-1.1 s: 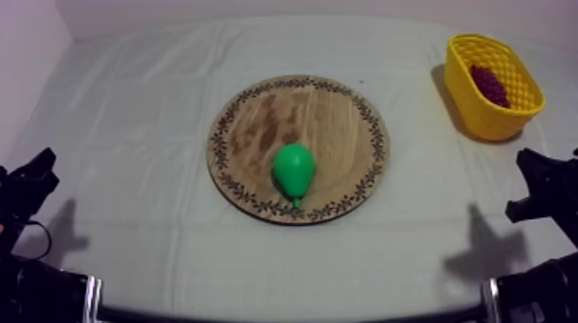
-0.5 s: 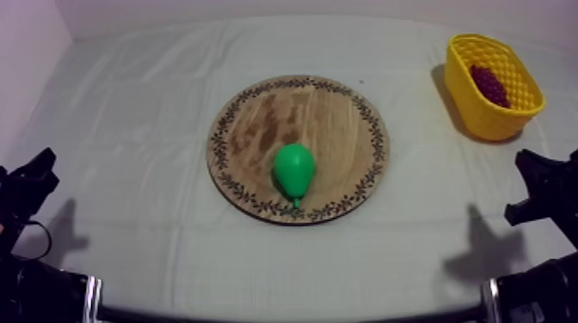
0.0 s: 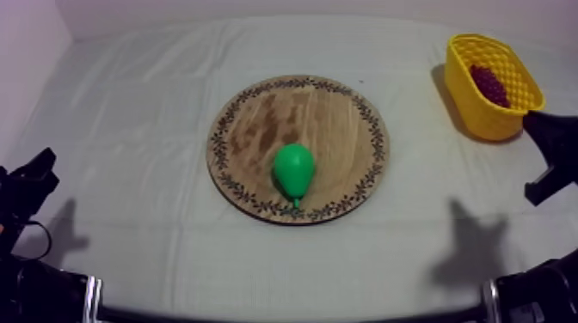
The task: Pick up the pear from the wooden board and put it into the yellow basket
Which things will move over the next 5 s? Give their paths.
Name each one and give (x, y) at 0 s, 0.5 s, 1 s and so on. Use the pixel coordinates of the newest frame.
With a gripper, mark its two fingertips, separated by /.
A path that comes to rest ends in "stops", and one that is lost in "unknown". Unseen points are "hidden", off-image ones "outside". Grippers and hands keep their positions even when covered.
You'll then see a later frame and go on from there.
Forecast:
green pear: (294, 171) (294, 171) (294, 171) (294, 171) (294, 171) (294, 171) (294, 171) (294, 171) (294, 171) (294, 170) (347, 105)
robot's right gripper: (531, 118)/(531, 118) (496, 30)/(496, 30) outside (310, 41)/(311, 40) (301, 93)/(301, 93) (293, 110)/(332, 97) (283, 132)/(350, 107) (278, 163)/(340, 135) (271, 174)/(329, 148) (278, 168)/(316, 150) (296, 126)/(335, 110)

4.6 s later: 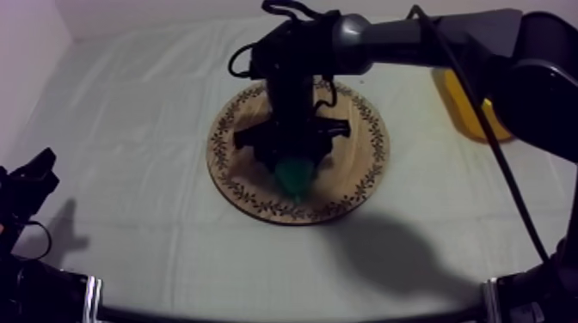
green pear: (294, 170) (360, 89) (425, 8) (506, 16) (503, 77) (496, 102) stops
robot's right gripper: (279, 164)/(317, 147) (307, 105)/(347, 89) (409, 4)/outside (488, 14)/(520, 11) (481, 71)/(516, 66) (480, 56)/(524, 53) (510, 32)/(548, 31) (527, 79)/(560, 71) (534, 138)/(547, 134) (528, 155)/(529, 155) (523, 159)/(524, 159)

